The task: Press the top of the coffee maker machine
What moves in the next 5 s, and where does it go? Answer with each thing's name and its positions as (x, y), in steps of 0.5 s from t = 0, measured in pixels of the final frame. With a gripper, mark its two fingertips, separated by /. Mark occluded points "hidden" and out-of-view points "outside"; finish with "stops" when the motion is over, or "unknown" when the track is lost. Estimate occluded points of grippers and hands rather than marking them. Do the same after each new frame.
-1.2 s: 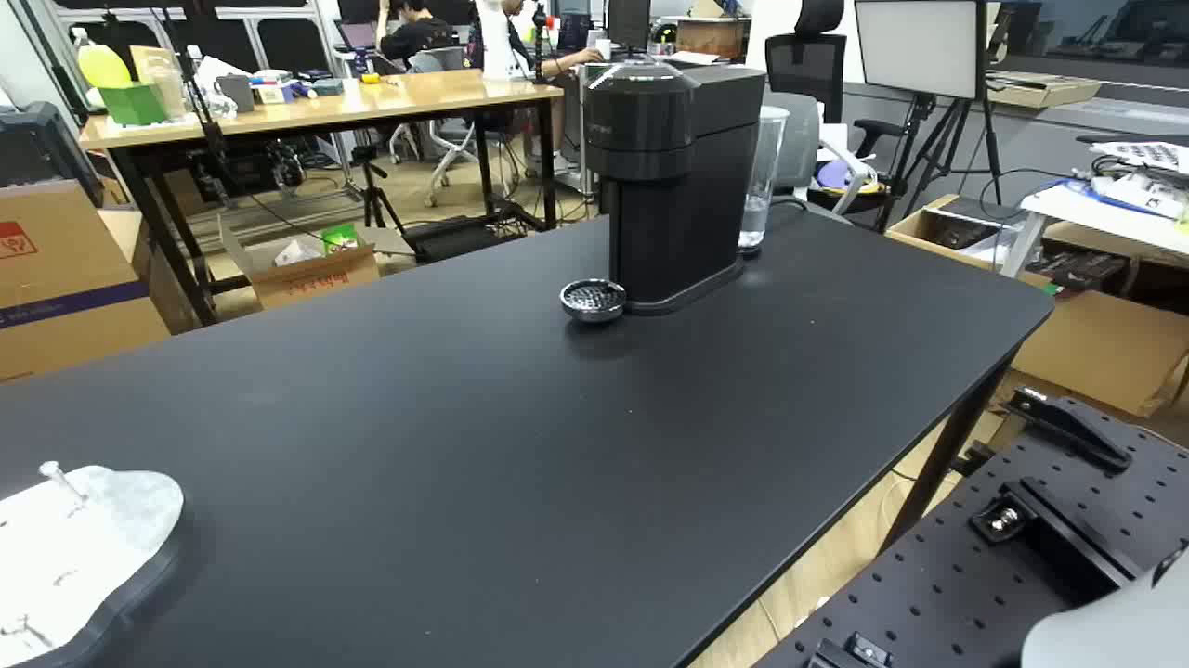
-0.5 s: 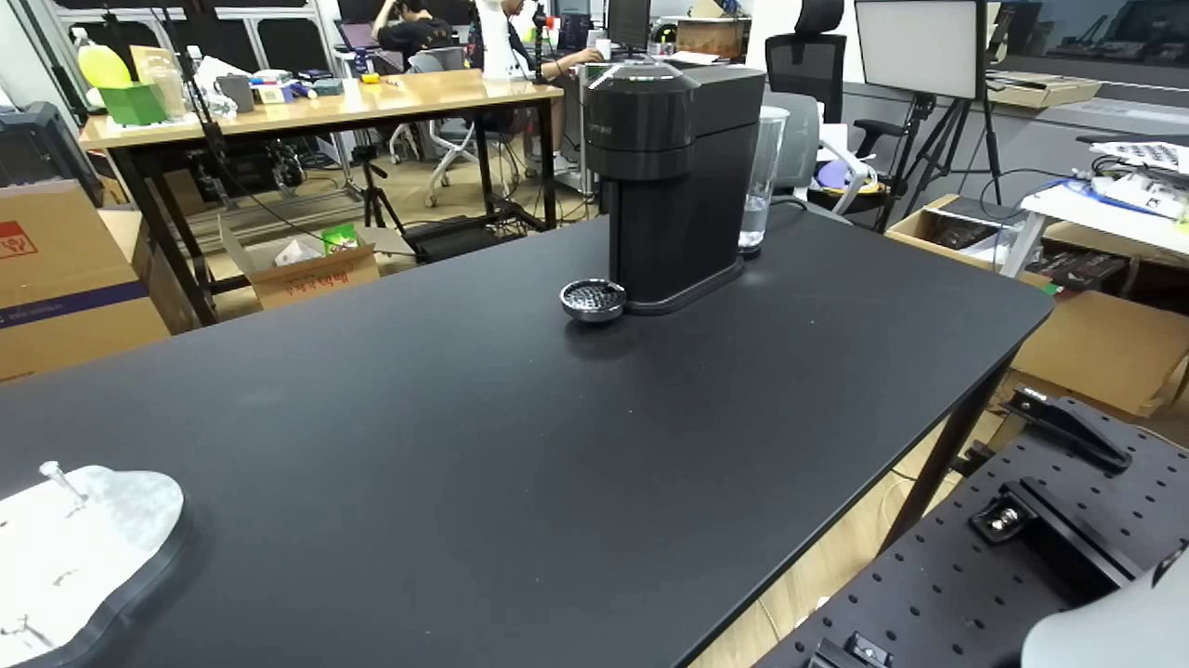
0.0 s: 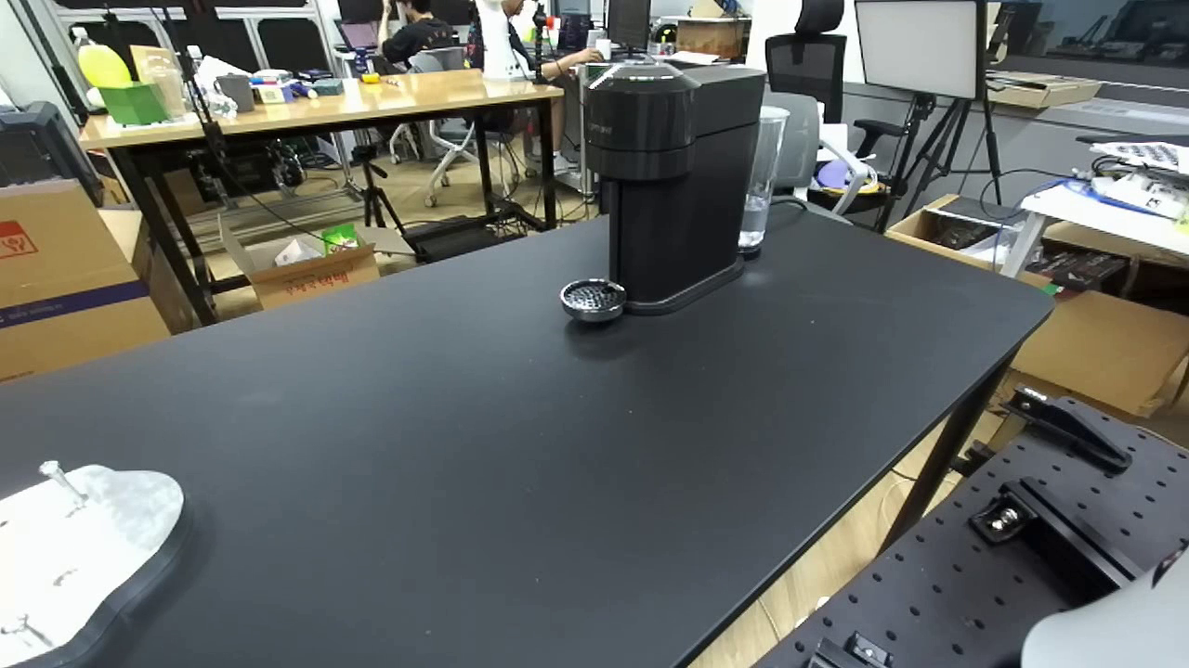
black robot gripper: outside outside outside outside (711, 30)/(719, 30) (697, 40)/(705, 40) (674, 53)/(682, 53) (654, 54)/(662, 54) (642, 58)/(649, 58) (637, 64)/(644, 64) (633, 67)/(640, 67)

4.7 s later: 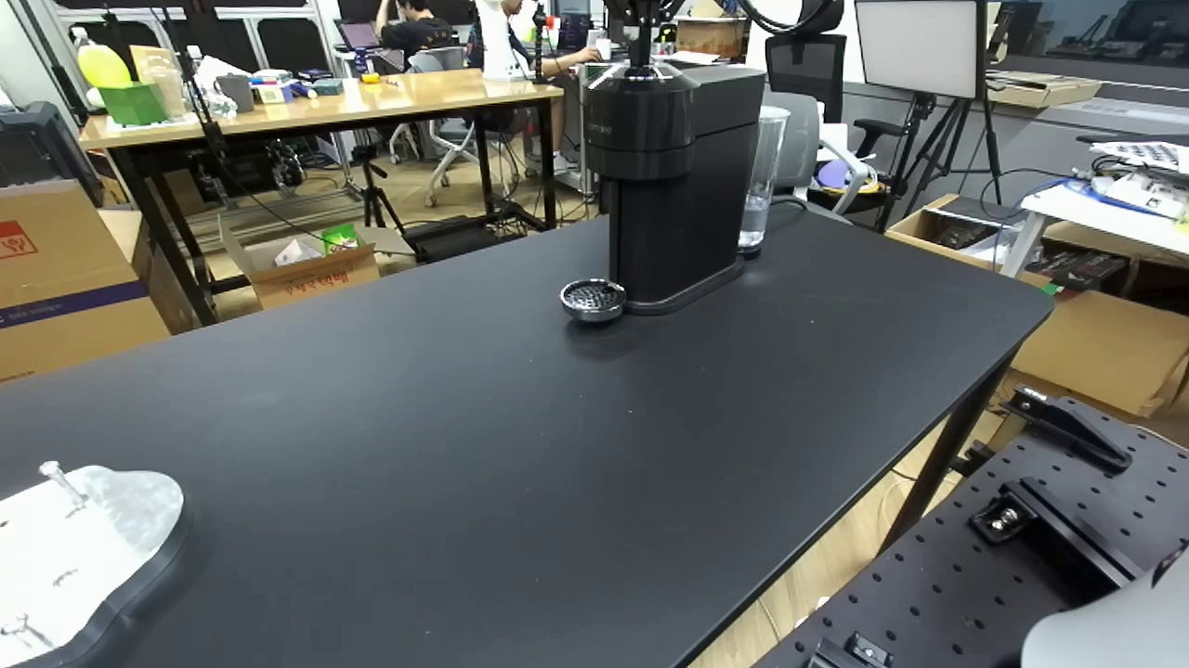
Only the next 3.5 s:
black robot gripper: (635, 67)/(643, 67) (631, 67)/(639, 67) (624, 67)/(632, 67) (624, 67)/(632, 67) (624, 67)/(632, 67) (616, 64)/(623, 64) (606, 59)/(613, 59) outside

